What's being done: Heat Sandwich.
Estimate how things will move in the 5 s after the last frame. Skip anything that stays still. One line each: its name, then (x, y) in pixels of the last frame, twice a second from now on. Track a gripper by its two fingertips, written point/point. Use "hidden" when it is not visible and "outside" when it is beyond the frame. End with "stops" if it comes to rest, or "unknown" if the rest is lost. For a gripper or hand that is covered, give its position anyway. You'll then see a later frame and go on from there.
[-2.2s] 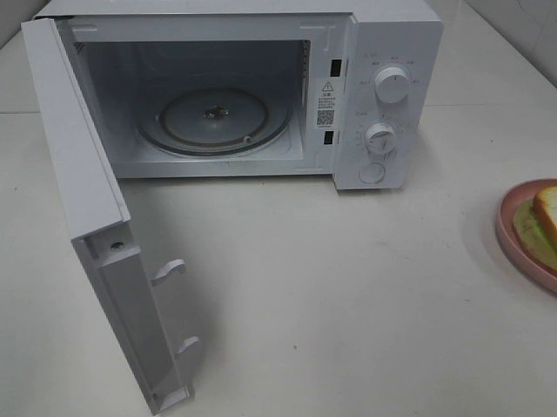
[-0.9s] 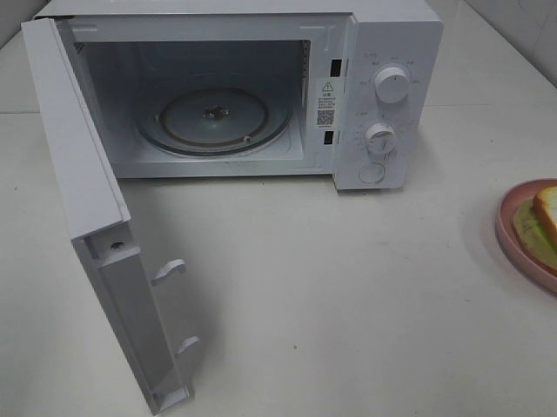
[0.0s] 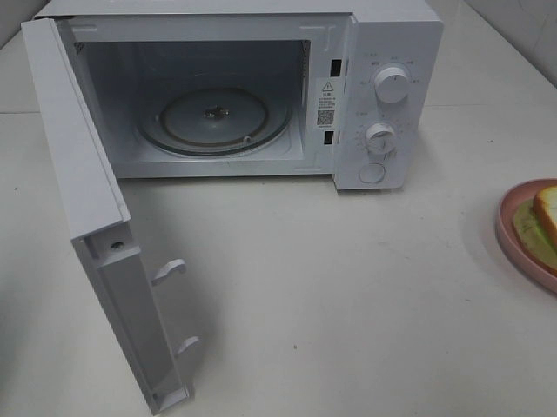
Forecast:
white microwave door: (103, 208) (103, 208) (103, 208) (134, 188) (181, 158) (198, 122) (199, 114) (199, 112) (199, 108) stops
black robot gripper: outside outside (14, 174)/(0, 139) (58, 172)/(44, 134) (125, 171)/(110, 128) (191, 159)/(176, 114) (255, 142)/(237, 100) (295, 130)/(274, 91) (324, 121)/(300, 86) (352, 113)/(325, 82) (352, 117)/(324, 86)

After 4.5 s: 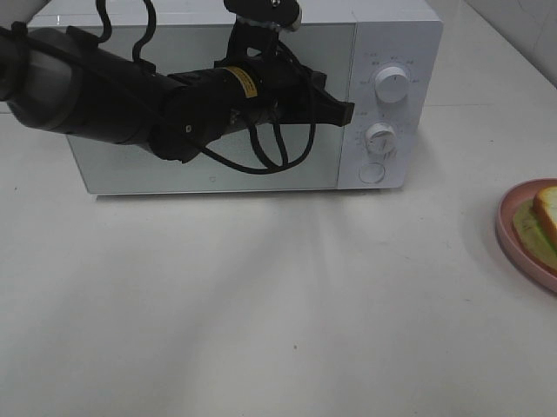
black robot gripper: (352, 113)/(325, 82) (352, 117)/(324, 85) (352, 120)/(324, 89) (338, 141)/(314, 105) (301, 188)/(291, 138) (229, 213)/(228, 162) (107, 206)/(105, 172) (9, 200)/(7, 181) outside outside outside

